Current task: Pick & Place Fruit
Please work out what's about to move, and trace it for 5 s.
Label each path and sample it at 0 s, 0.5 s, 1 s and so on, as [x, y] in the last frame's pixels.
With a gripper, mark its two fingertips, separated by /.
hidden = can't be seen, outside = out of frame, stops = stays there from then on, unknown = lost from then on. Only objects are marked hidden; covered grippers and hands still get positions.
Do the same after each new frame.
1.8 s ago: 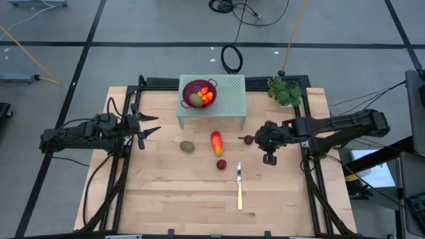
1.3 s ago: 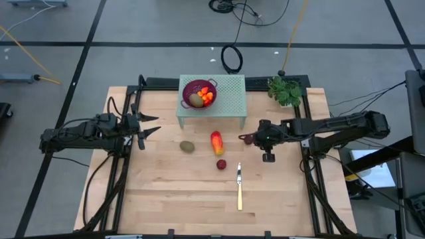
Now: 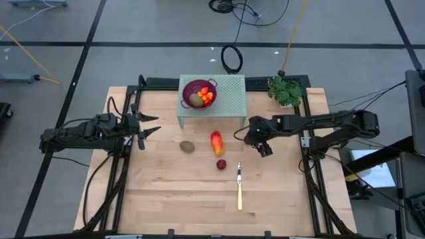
dark red plum: [248, 139] hidden hidden hidden hidden hidden [237, 141] [227, 134] [227, 134] [230, 135] [232, 141]
robot's right gripper: [251, 147]/[247, 134] [250, 146]/[245, 134] [249, 146]/[244, 134] [249, 145]/[244, 135] [248, 144]/[245, 136] [246, 146]/[243, 138] [235, 145]/[235, 136] [223, 137]/[224, 128] [226, 136]/[224, 129] [232, 137]/[227, 131] [235, 144]/[229, 135]

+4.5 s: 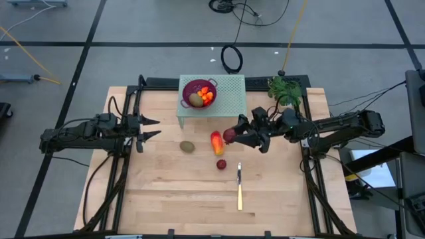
dark red plum: [230, 135] [232, 141] [236, 141] [237, 135] [233, 118] [226, 99] [215, 88] [205, 80] [202, 84] [203, 87] [204, 91]
robot's right gripper: [232, 137]/[227, 131] [235, 144]/[229, 135] [238, 146]/[235, 134] [240, 145]/[237, 132] [233, 119]/[231, 109] [226, 102]/[225, 93] [214, 90]/[214, 82] [203, 83]/[204, 77] [201, 87]/[203, 80] [202, 91]/[204, 85] [202, 95]/[203, 89]

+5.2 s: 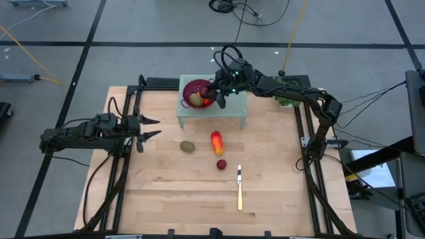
robot's left gripper: [161, 122]/[162, 131] [161, 122]/[162, 131] [161, 122]/[162, 131] [161, 122]/[162, 131] [161, 122]/[162, 130] [159, 116]/[161, 125] [170, 119]/[171, 127] [179, 130]/[180, 138] [187, 143]/[187, 150] [188, 147]/[187, 155] [189, 147]/[188, 155]
robot's right gripper: [202, 95]/[204, 89] [203, 97]/[204, 90] [204, 95]/[205, 86] [214, 98]/[215, 92] [230, 99]/[230, 99] [250, 108]/[250, 107] [256, 115]/[256, 115] stops

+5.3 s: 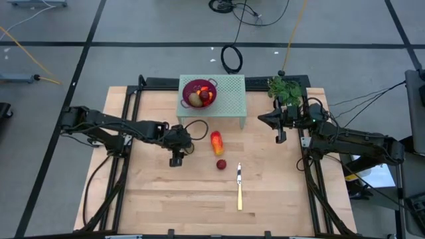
robot's right gripper: [258, 116]/[258, 116] [258, 116]/[258, 116] [258, 116]/[258, 116] [258, 116]/[258, 116] [256, 123]/[256, 123] [258, 123]/[258, 123] [261, 123]/[261, 123] [266, 119]/[266, 119] [268, 116]/[268, 116] [264, 120]/[264, 120] [269, 125]/[269, 125]

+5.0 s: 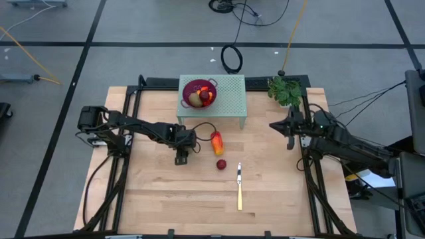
brown kiwi: hidden hidden hidden hidden hidden hidden hidden [204, 119] [212, 128] [222, 141] [224, 147]
robot's left gripper: [189, 145]/[189, 153] [188, 144]/[189, 153] [189, 142]/[190, 151] [188, 140]/[189, 149] [188, 147]/[189, 157] [193, 144]/[194, 155] [206, 123]/[209, 135] [201, 108]/[205, 119] [213, 121]/[218, 131] [227, 139]/[226, 150] [232, 142]/[225, 155]

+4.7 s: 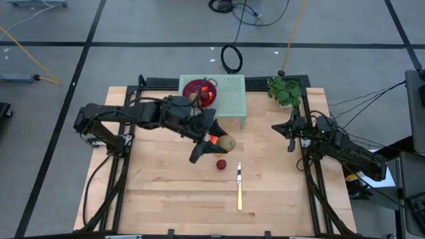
brown kiwi: [226, 143] [223, 149] [227, 133] [231, 116] [227, 106] [212, 105] [199, 100] [194, 85] [196, 79] [199, 84] [198, 85]
robot's left gripper: [230, 139]/[227, 151] [230, 145]/[221, 158] [232, 139]/[223, 152] [236, 108]/[236, 114] [235, 104]/[236, 104] [221, 113]/[227, 118] [194, 99]/[203, 104] [184, 78]/[193, 83] [194, 77]/[201, 83] [195, 82]/[202, 88] [194, 84]/[201, 90]

